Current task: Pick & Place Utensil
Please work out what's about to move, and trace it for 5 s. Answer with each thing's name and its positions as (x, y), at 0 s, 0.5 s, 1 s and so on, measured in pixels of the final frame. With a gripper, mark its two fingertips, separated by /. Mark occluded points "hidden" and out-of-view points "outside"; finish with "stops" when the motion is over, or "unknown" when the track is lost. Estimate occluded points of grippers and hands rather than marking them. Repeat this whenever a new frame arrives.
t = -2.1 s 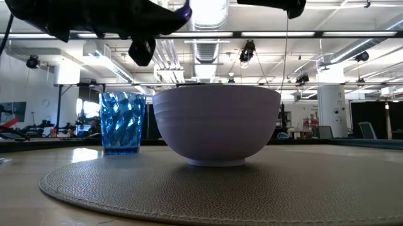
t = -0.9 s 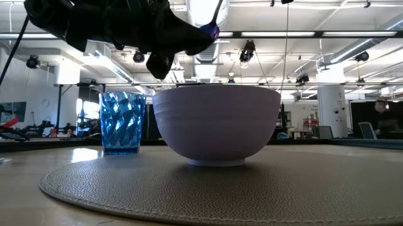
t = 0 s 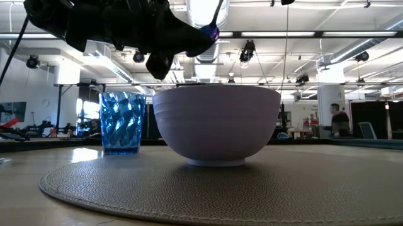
iridescent metal spoon: (211, 27) (211, 29) (211, 31) (215, 34) (224, 32) (243, 27) (265, 34) (264, 34) (255, 26) (259, 48) (254, 67)
robot's left gripper: (207, 38)/(207, 37) (207, 40)/(207, 36) (207, 43)/(206, 29) (207, 50)/(206, 36) (199, 44)/(198, 29) (191, 34)/(190, 20) stops
robot's right gripper: outside outside outside outside outside outside outside outside outside (261, 29)/(261, 29) (247, 61)/(247, 61)

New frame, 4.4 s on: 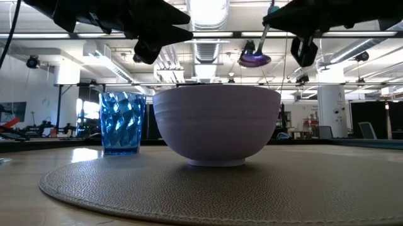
iridescent metal spoon: (260, 44) (255, 63) (250, 82) (246, 99) (244, 106) (242, 113) hidden hidden hidden hidden hidden
robot's left gripper: (190, 34)/(188, 20) (190, 34)/(188, 21) (190, 36)/(188, 23) (190, 36)/(188, 23) (189, 37)/(188, 23) (189, 37)/(187, 23) (189, 37)/(187, 24) (186, 29)/(183, 15) (164, 28)/(160, 14) (123, 5)/outside (74, 3)/outside
robot's right gripper: (263, 22)/(263, 22) (248, 56)/(249, 56) (245, 73)/(245, 73) (244, 79)/(245, 80) (243, 88)/(243, 89) (245, 91)/(245, 92) (246, 91)/(247, 98) (249, 85)/(250, 96) (266, 63)/(266, 78) (285, 2)/(280, 23) outside

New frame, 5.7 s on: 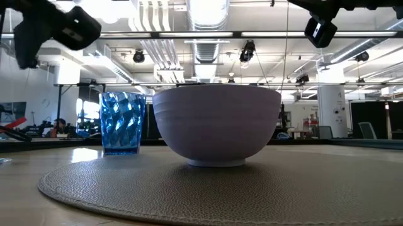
wrapped blue straw: (3, 161) (3, 161) (6, 162) (25, 166) (45, 170) (54, 173) (37, 170) (49, 102) (79, 45) (99, 31) (116, 27)
robot's left gripper: (20, 60)/outside outside outside outside outside outside outside outside (34, 38)/(34, 38) (65, 33)/(65, 33) (87, 23)/(87, 23)

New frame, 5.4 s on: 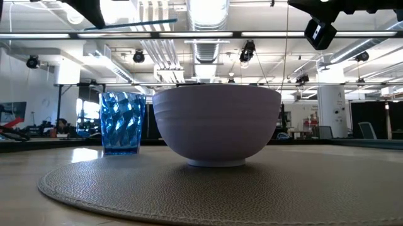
wrapped blue straw: (130, 24) (128, 37) (126, 49) (124, 59) (121, 64) (118, 70) (114, 81) (112, 90) (112, 96) stops
robot's left gripper: (102, 27)/(102, 27) (111, 26)/(111, 26) (114, 24)/(114, 24) (110, 32)/(110, 32) (110, 27)/(110, 27) (102, 38)/(102, 38) (101, 51)/(101, 51) (107, 63)/(106, 63) (107, 68)/(107, 68) (104, 73)/(97, 76) (111, 68)/(96, 76)
robot's right gripper: outside/(289, 1) outside/(286, 7) outside/(287, 8) outside/(286, 9) outside/(285, 10) outside/(284, 13) stops

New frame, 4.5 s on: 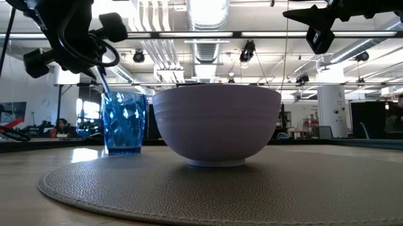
robot's left gripper: (104, 73)/(97, 76) (111, 68)/(96, 76) (106, 67)/(91, 76) (110, 54)/(97, 63) (123, 24)/(113, 25) outside outside (94, 2)/(94, 2) (79, 11)/(79, 11) (71, 9)/(71, 9) (68, 11)/(68, 11)
robot's right gripper: outside/(283, 13) outside/(283, 13) outside/(284, 13) outside/(283, 13) outside outside outside outside outside (320, 16)/(320, 16) (314, 31)/(314, 31)

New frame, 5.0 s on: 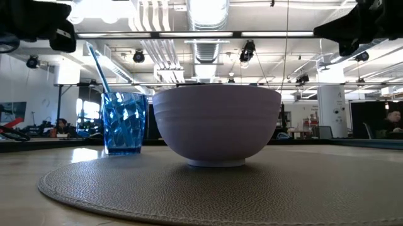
robot's left gripper: (68, 11)/(68, 11) (61, 10)/(61, 10) (61, 28)/(61, 28) (68, 38)/(68, 38) (66, 43)/(66, 43) (66, 40)/(66, 40) stops
robot's right gripper: (314, 31)/(314, 31) (311, 40)/(311, 40) (311, 60)/(311, 60) (313, 71)/(313, 71) stops

